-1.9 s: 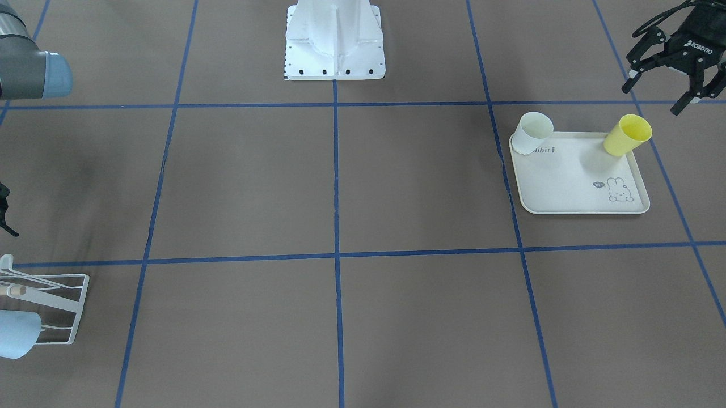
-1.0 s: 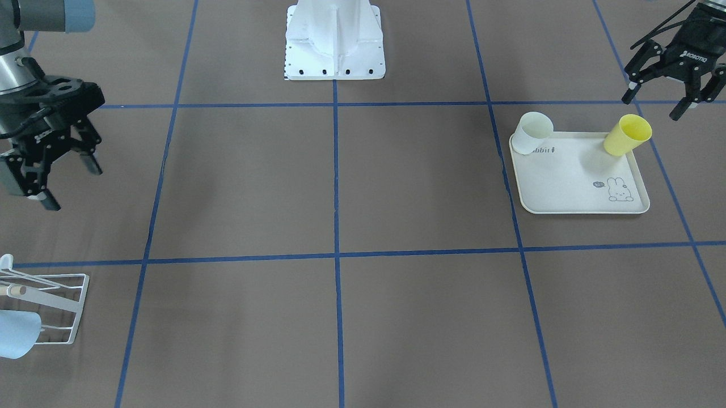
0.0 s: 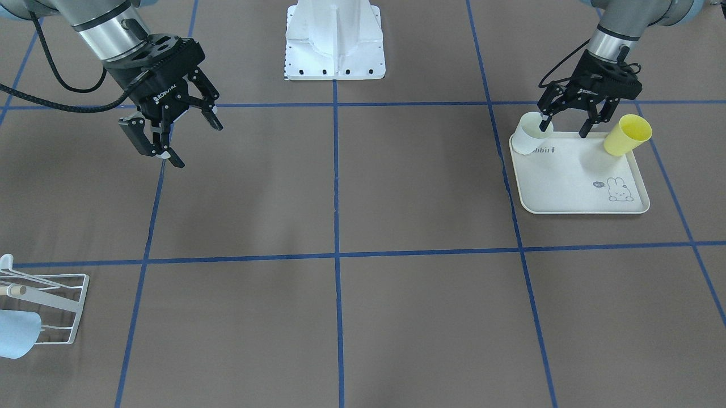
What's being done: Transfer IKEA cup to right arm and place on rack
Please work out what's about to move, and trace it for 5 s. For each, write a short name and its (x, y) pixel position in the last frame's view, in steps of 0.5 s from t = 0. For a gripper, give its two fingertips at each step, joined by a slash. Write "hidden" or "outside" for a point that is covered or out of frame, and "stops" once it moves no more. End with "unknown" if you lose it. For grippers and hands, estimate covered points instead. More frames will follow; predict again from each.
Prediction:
white cup: (531, 133) (531, 133) (530, 133) (518, 125) (491, 108) (436, 90) (369, 71) (361, 72) (356, 73) stops
robot's left gripper: (581, 136)/(544, 129) (560, 136)/(533, 132) (546, 136)/(545, 136) (550, 132)/(548, 132) (515, 112)/(514, 112) (440, 87)/(439, 86) (391, 84)/(390, 83) (382, 86)/(380, 85) (376, 86)/(375, 85) stops
robot's right gripper: (217, 131)/(182, 165) (218, 131)/(183, 165) (218, 130)/(184, 164) (224, 128)/(191, 162) (261, 121)/(236, 156) (293, 122)/(277, 157) (328, 98)/(317, 132) (347, 79)/(337, 113) (348, 74)/(339, 108) (349, 73)/(339, 107) (351, 73)/(342, 104)

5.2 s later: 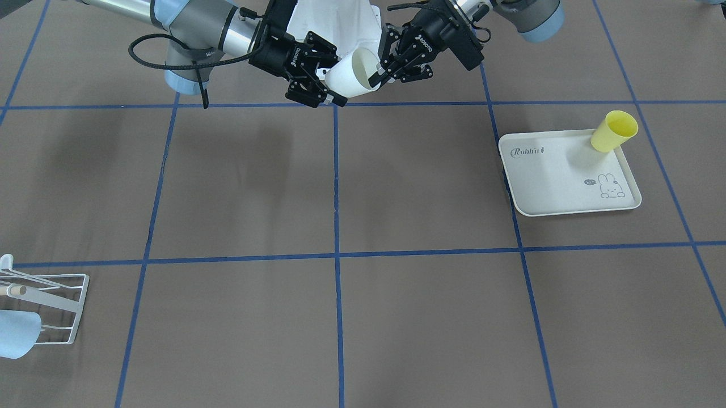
white cup: (353, 73) (345, 89) (337, 106) (263, 133) (189, 160) hidden hidden hidden hidden hidden hidden
robot's left gripper: (374, 85)/(372, 84) (386, 90)/(366, 71) (432, 112)/(398, 89) (529, 124)/(487, 107) (630, 126)/(581, 109) (656, 123)/(605, 105) stops
robot's right gripper: (352, 74)/(344, 102) (352, 76)/(345, 101) (337, 106)/(327, 130) (294, 153)/(278, 176) (203, 161)/(186, 181) (22, 177)/(5, 196) outside outside outside outside outside

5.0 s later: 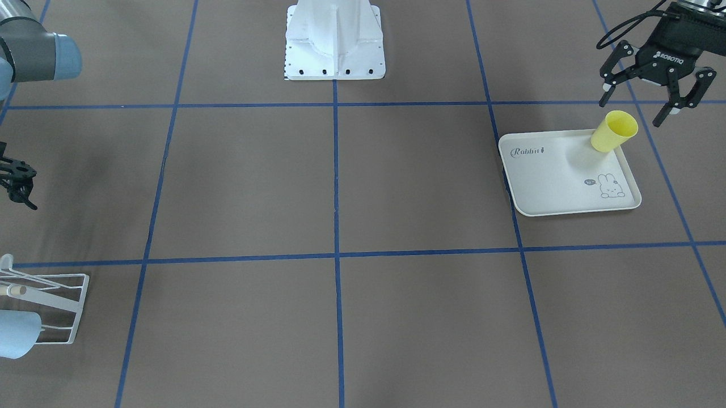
robot's left gripper: (653, 124)/(603, 106) (653, 125)/(603, 107) (653, 126)/(603, 108) (654, 127)/(604, 109) (662, 141)/(615, 124) (682, 143)/(637, 127) (692, 140)/(652, 127) (684, 138)/(647, 125) (664, 140)/(629, 126) (652, 142)/(625, 131) (635, 136)/(634, 136)
robot's right gripper: outside outside outside outside (7, 234)/outside (103, 207)/(61, 235) (176, 172)/(136, 204) (207, 159)/(172, 192) stops

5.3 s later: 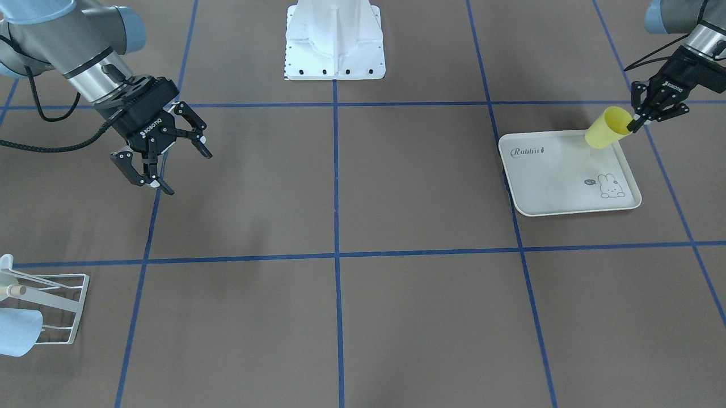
yellow cup: (608, 127) (573, 106) (538, 84) (502, 66) (456, 71) (409, 75) (374, 78) stops
robot's left gripper: (631, 131)/(630, 131) (623, 114)/(622, 113) (586, 86)/(585, 85) (520, 78)/(519, 77) (462, 81)/(462, 80) (416, 91)/(416, 91) (398, 91)/(397, 91) stops
robot's right gripper: (207, 159)/(173, 192) (219, 154)/(187, 187) (264, 131)/(242, 166) (326, 110)/(312, 145) (355, 93)/(342, 126) (359, 90)/(346, 123) (362, 86)/(350, 119) (364, 81)/(352, 115) (366, 78)/(353, 112) (368, 72)/(355, 106) (369, 72)/(357, 104)

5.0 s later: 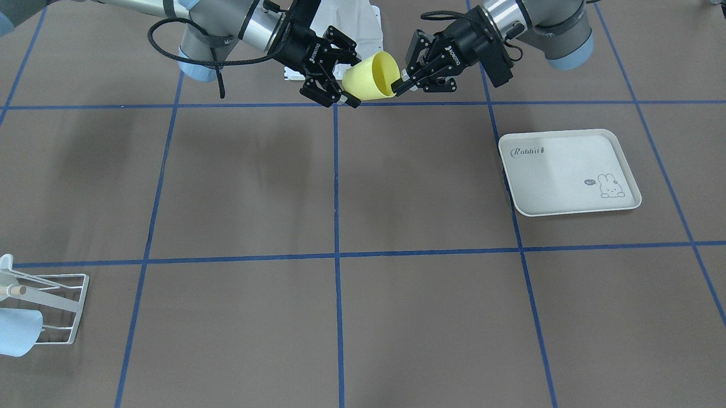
yellow cup: (371, 78) (365, 88) (360, 98) (293, 124) (202, 156) (110, 189) (61, 207) (21, 223) (2, 234) (2, 242) (1, 250)
robot's left gripper: (395, 90)/(394, 90) (397, 91)/(389, 81) (426, 106)/(398, 74) (497, 116)/(460, 92) (624, 109)/(576, 89) (660, 103)/(611, 83) stops
robot's right gripper: (369, 72)/(357, 104) (368, 77)/(358, 103) (362, 88)/(352, 113) (319, 136)/(304, 159) (205, 173)/(187, 196) (47, 181)/(34, 207) outside outside outside outside outside

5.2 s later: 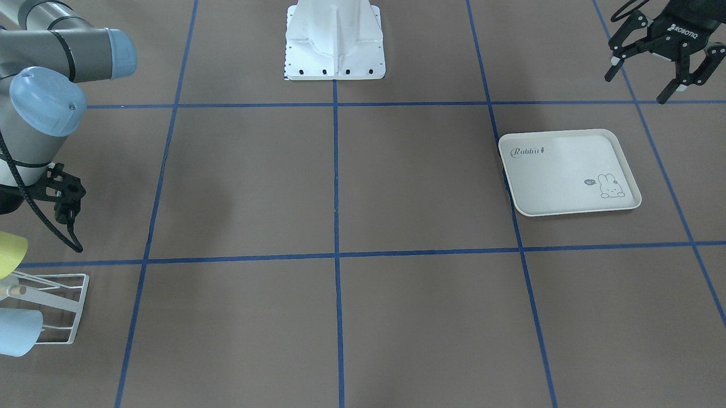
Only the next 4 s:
yellow cup: (1, 253) (4, 252) (14, 254) (28, 265) stops
robot's left gripper: (657, 101)/(609, 81) (657, 101)/(609, 81) (657, 101)/(609, 80) (657, 101)/(609, 80) (658, 100)/(609, 80) (658, 100)/(610, 80) (690, 102)/(637, 83) outside/(715, 94) outside

